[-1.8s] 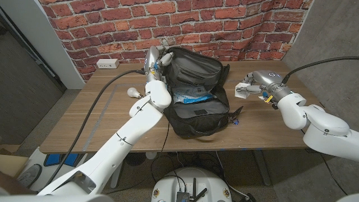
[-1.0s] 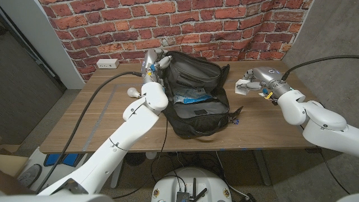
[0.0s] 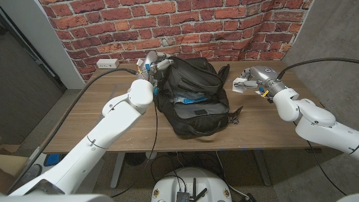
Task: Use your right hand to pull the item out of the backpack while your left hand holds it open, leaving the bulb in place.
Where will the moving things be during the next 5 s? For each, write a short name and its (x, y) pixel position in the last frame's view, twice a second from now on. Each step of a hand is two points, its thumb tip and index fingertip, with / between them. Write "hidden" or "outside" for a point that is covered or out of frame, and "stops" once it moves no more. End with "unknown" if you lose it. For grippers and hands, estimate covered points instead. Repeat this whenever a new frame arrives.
small white box: (240, 85) (237, 85) (235, 84) (234, 83) (232, 82) (231, 81) (231, 80) (231, 80) (232, 80) (234, 80) (236, 80)
left robot hand: (173, 61)/(171, 56) (174, 63)/(173, 58) (174, 67)/(174, 62) (175, 70)/(176, 65) (175, 73)/(179, 68) (177, 74)/(179, 68) (178, 74)/(179, 67) (178, 70)/(178, 64) (176, 65)/(175, 60) (172, 62)/(170, 57) (167, 60)/(165, 56)
right robot hand: (234, 84)/(240, 77) (232, 84)/(238, 77) (230, 83)/(236, 76) (229, 82)/(234, 75) (227, 81)/(233, 74) (227, 80)/(232, 73) (226, 79)/(231, 72) (226, 79)/(231, 72) (228, 79)/(233, 72) (230, 79)/(235, 72) (232, 79)/(237, 73)

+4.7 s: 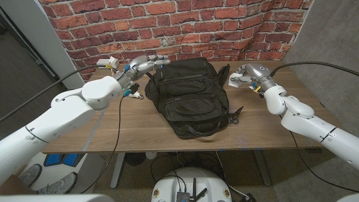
small white box: (235, 80) (237, 80) (238, 80) (239, 82) (239, 84) (239, 86) (239, 88) (239, 89) stops
left robot hand: (170, 61)/(168, 57) (165, 60)/(162, 56) (160, 58)/(157, 56) (156, 60)/(153, 58) (152, 63)/(149, 61) (148, 64)/(146, 63) (145, 66)/(143, 64) (144, 67)/(142, 65) (144, 67)/(142, 66) (143, 69)/(141, 67) (142, 70)/(140, 67)
right robot hand: (231, 79)/(236, 72) (232, 79)/(238, 73) (234, 79)/(240, 73) (234, 81)/(240, 75) (234, 83)/(240, 78) (234, 85)/(240, 80) (235, 87)/(240, 81) (235, 88)/(240, 81) (234, 88)/(240, 80) (234, 88)/(239, 79) (232, 88)/(239, 77)

